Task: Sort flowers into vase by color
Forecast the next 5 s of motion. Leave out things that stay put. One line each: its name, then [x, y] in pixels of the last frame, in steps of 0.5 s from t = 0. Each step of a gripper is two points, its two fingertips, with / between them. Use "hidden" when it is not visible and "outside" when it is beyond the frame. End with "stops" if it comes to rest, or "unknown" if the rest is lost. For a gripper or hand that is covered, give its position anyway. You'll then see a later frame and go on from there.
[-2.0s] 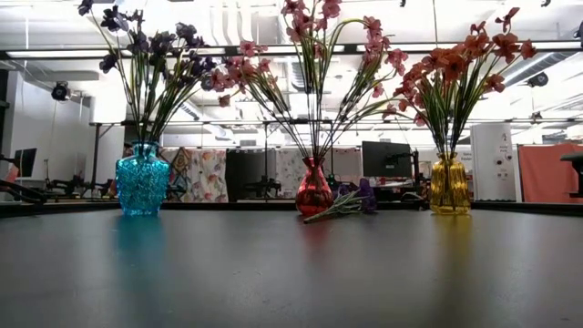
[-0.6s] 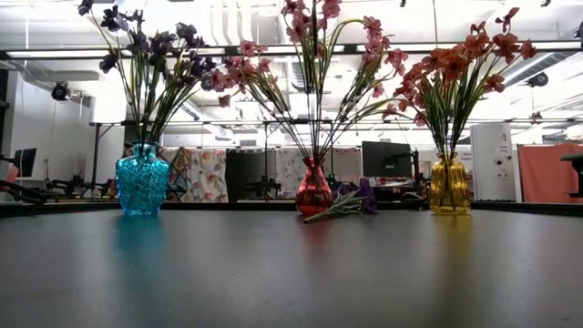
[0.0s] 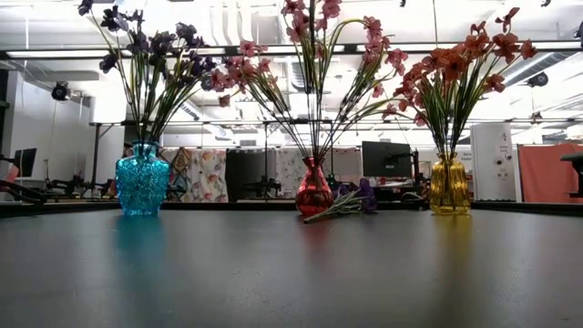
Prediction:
orange flower bunch: [312, 18] [373, 20] [403, 19] [419, 35] [425, 48] [430, 60] [433, 68] [433, 78] [434, 85] [434, 88] [436, 93]
right gripper: outside outside outside [414, 11]/[420, 9] [412, 30]/[418, 27] [412, 52]/[418, 49] [412, 61]/[417, 57] [411, 70]/[416, 67] [410, 76]/[416, 72] [410, 77]/[417, 74] [409, 75]/[422, 74]

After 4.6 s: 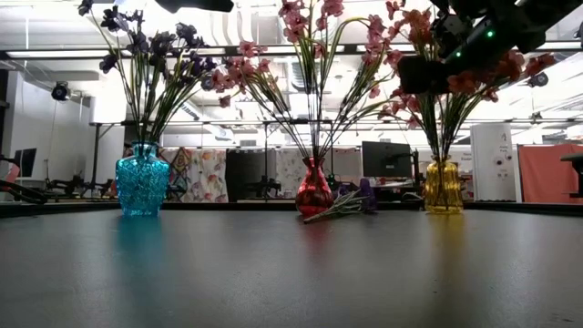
purple flower bunch: [346, 201] [346, 201] [346, 201] [346, 201] [346, 201] [346, 201] [348, 202] [363, 203] [389, 197] [403, 138] [410, 66]
orange flower bunch: [435, 88] [436, 94] [438, 100] [439, 105] [441, 109] stops
left gripper: [231, 8]/[226, 7] [230, 10]/[225, 9] [229, 12]/[225, 11] [241, 34]/[236, 33] [293, 104]/[286, 107] [337, 180]/[327, 179] [330, 216]/[317, 211] [322, 222]/[312, 218] [307, 195]/[303, 193] [275, 112]/[271, 109] [245, 36]/[241, 34]
right gripper: [410, 77]/[417, 74] [409, 74]/[423, 73] [408, 70]/[428, 73] [406, 61]/[431, 66] [407, 33]/[428, 41] [404, 17]/[425, 29] [404, 15]/[424, 27] [404, 9]/[421, 23] [404, 0]/[419, 15] outside outside

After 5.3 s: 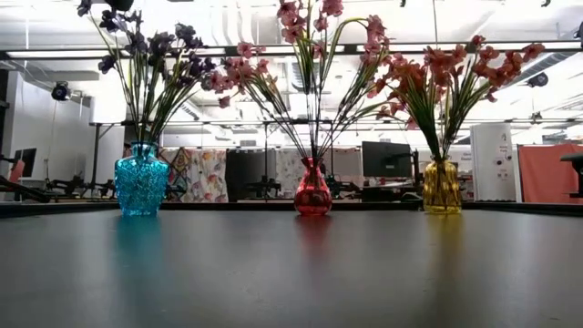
purple flower bunch: hidden hidden hidden hidden hidden [260, 35] [262, 36] [263, 37] [264, 39] [261, 41] [213, 39]

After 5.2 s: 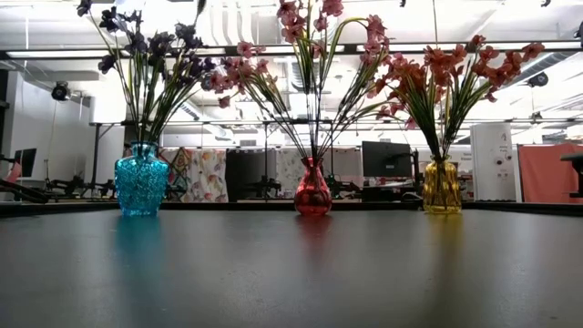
purple flower bunch: [189, 38] [168, 48] [152, 58] [156, 64] [159, 71] [162, 75] [163, 79] [162, 84] [160, 90] [157, 95] [146, 94]
left gripper: outside outside [157, 26]/[152, 27] [161, 35]/[155, 35] [164, 43]/[159, 44] [169, 47]/[163, 48] [170, 52]/[165, 53] [171, 56]/[164, 55] [171, 63]/[162, 57] [169, 75]/[155, 50] [162, 69]/[137, 49]

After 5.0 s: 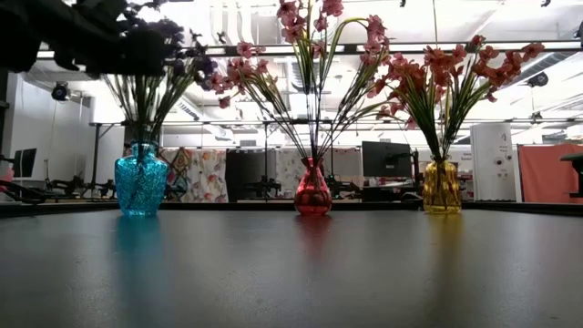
left gripper: [162, 69]/[137, 49] [165, 69]/[137, 47] [167, 69]/[137, 45] [166, 66]/[137, 45] [166, 63]/[138, 44] [172, 41]/[143, 21] outside outside outside outside outside

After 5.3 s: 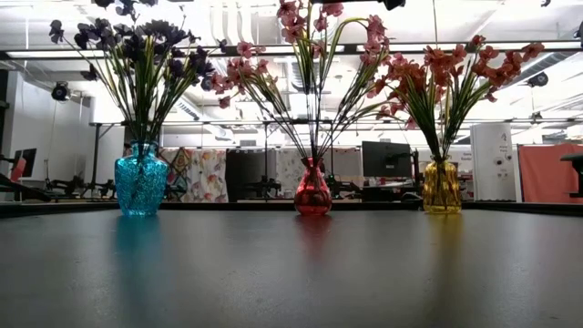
left gripper: outside outside outside outside outside [125, 23]/[100, 29] [75, 55]/[64, 62] [86, 103]/[75, 99] [77, 105]/[69, 99] [71, 105]/[66, 97] [70, 104]/[66, 97]
right gripper: [311, 1]/[319, 1] outside [307, 1]/[315, 2] [334, 10]/[342, 11] [380, 24]/[387, 26] [423, 38]/[429, 40] [449, 32]/[454, 35] [460, 37]/[465, 40] [487, 41]/[492, 43] [489, 21]/[493, 23] [476, 27]/[480, 30]

